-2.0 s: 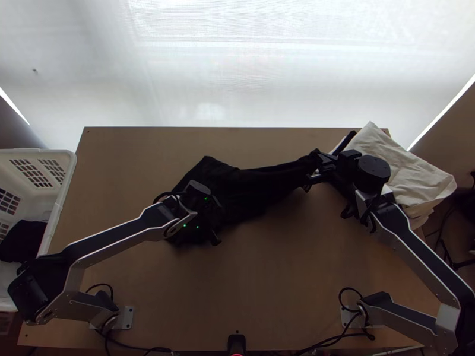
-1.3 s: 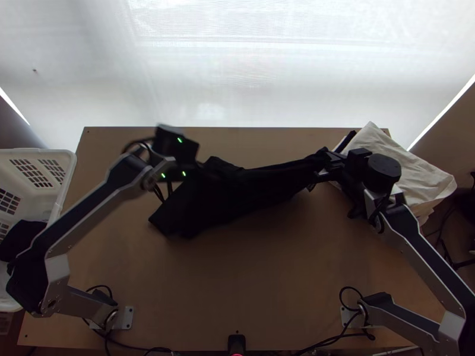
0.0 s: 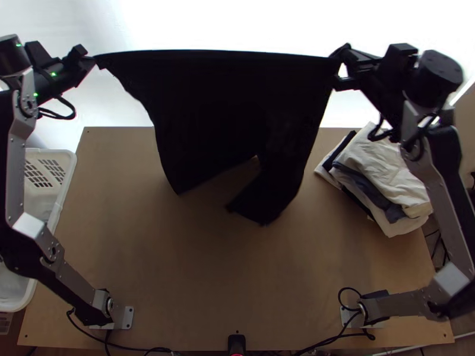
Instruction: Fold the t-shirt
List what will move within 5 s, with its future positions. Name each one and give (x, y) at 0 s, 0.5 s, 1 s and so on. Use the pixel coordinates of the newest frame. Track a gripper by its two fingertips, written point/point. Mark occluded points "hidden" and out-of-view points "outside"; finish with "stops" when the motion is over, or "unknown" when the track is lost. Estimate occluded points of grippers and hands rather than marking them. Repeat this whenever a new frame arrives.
black t-shirt: (232, 116) (249, 125) (255, 192) (245, 207) (243, 171) (258, 97) (260, 113) (251, 165) (254, 185) (265, 193) (243, 220)
robot's left gripper: (93, 62)/(93, 62) (58, 74)/(58, 74) (26, 120)/(26, 120) (66, 129)/(66, 129) (101, 96)/(101, 96) (98, 36)/(98, 36) outside outside (6, 85)/(6, 85) outside outside
robot's right gripper: (350, 46)/(350, 45) (442, 77)/(442, 76) outside (434, 122)/(434, 122) (357, 70)/(358, 70) (385, 1)/(385, 1) outside outside outside outside outside

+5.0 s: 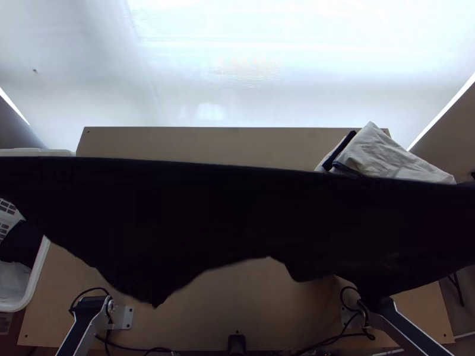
black t-shirt: (243, 220) (253, 239) (249, 239) (243, 225) (238, 214) (234, 210) (231, 208) stops
robot's left gripper: outside (84, 171)/(84, 171) (131, 170)/(131, 170) (133, 145)/(133, 145) (129, 140)/(129, 140) (130, 138)/(130, 138) (129, 144)/(138, 133) (129, 146)/(142, 131) (132, 181)/(151, 171) (126, 183)/(147, 174) (123, 183)/(142, 173)
robot's right gripper: outside (419, 141)/(420, 141) (337, 140)/(337, 140) (316, 130)/(316, 130) (306, 121)/(306, 121) (301, 109)/(301, 109) (291, 108)/(309, 112) (300, 133)/(321, 136) (320, 193)/(334, 199) (322, 237)/(335, 243) (325, 246)/(336, 250)

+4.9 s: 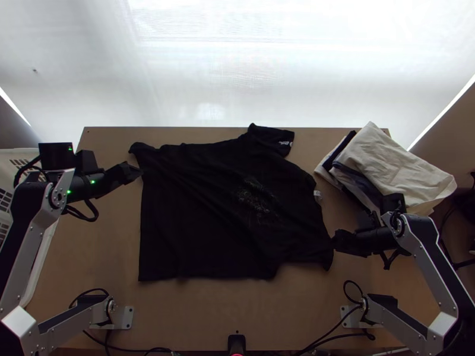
black t-shirt: (230, 208) (230, 208) (230, 208) (230, 208) (230, 208) (231, 207) (231, 207) (232, 204) (237, 189) (241, 169) (245, 151)
robot's left gripper: (124, 183)/(144, 173) (118, 182)/(138, 171) (118, 195)/(139, 185) (120, 244)/(144, 243) (121, 272)/(145, 278) (128, 274)/(150, 282) (135, 279)/(155, 286) (151, 261)/(151, 261) (141, 209)/(141, 209) (130, 178)/(130, 178) (145, 150)/(145, 150)
robot's right gripper: (325, 245)/(335, 250) (326, 247)/(337, 253) (323, 244)/(331, 248) (325, 240)/(325, 240) (326, 236)/(326, 236) (326, 235)/(327, 235) (327, 234)/(328, 234) (328, 233)/(329, 233) (337, 210)/(337, 210) (345, 156)/(346, 156) (335, 107)/(335, 107)

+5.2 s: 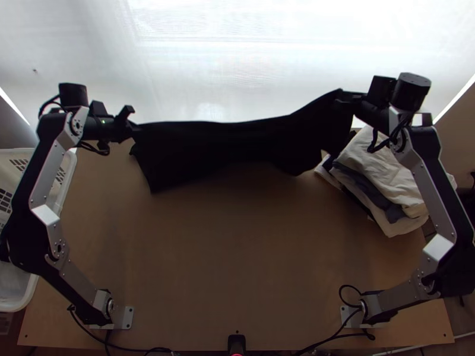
black t-shirt: (246, 144) (256, 127) (254, 185) (239, 257) (240, 246) (240, 230) (236, 229) (233, 230) (233, 232) (233, 234) (233, 237)
robot's left gripper: (143, 132)/(143, 132) (102, 87)/(102, 87) (17, 103)/(17, 103) (25, 126)/(25, 126) (125, 166)/(125, 166) (136, 161)/(136, 161) (142, 149)/(142, 149) (141, 151)/(141, 151) (146, 160)/(146, 160) (147, 172)/(147, 172) (145, 184)/(145, 184)
robot's right gripper: (336, 91)/(336, 91) (387, 60)/(388, 60) outside (466, 121)/(466, 121) (344, 150)/(344, 150) (331, 133)/(331, 133) (321, 128)/(321, 128) (313, 140)/(313, 140) (315, 146)/(315, 146) (320, 156)/(320, 156) (326, 171)/(326, 171)

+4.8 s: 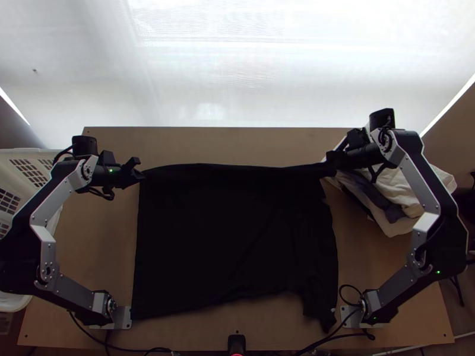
robot's left gripper: (146, 179)/(146, 179) (145, 193)/(145, 193) (142, 204)/(142, 204) (142, 211)/(144, 210) (133, 207)/(149, 199) (133, 204)/(150, 198) stops
robot's right gripper: (323, 166)/(324, 166) (327, 180)/(328, 180) (329, 196)/(330, 196) (324, 196)/(333, 197) (319, 205)/(339, 208) (320, 240)/(345, 249) (319, 263)/(343, 270) (327, 267)/(345, 272) (327, 269)/(344, 275) (327, 271)/(339, 275) (325, 267)/(334, 270)

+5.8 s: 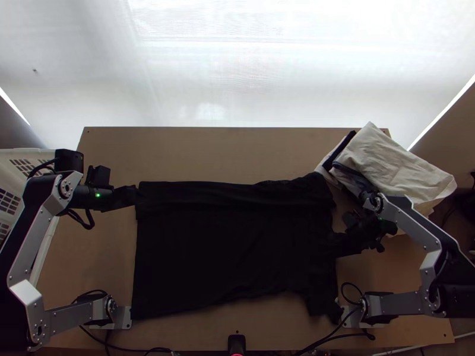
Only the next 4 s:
black t-shirt: (235, 243) (236, 242) (237, 242) (238, 239) (238, 237) stops
robot's left gripper: (133, 206)/(150, 201) (135, 218)/(154, 216) (139, 239)/(159, 247) (139, 258)/(155, 275) (129, 278)/(148, 295) (126, 299)/(146, 317) (132, 307)/(151, 325) (138, 310)/(154, 326) (149, 313)/(153, 316)
robot's right gripper: (332, 258)/(332, 258) (336, 253)/(336, 253) (342, 236)/(342, 236) (352, 225)/(352, 225) (354, 224)/(354, 224) (354, 223)/(355, 223) (356, 222)/(356, 222) stops

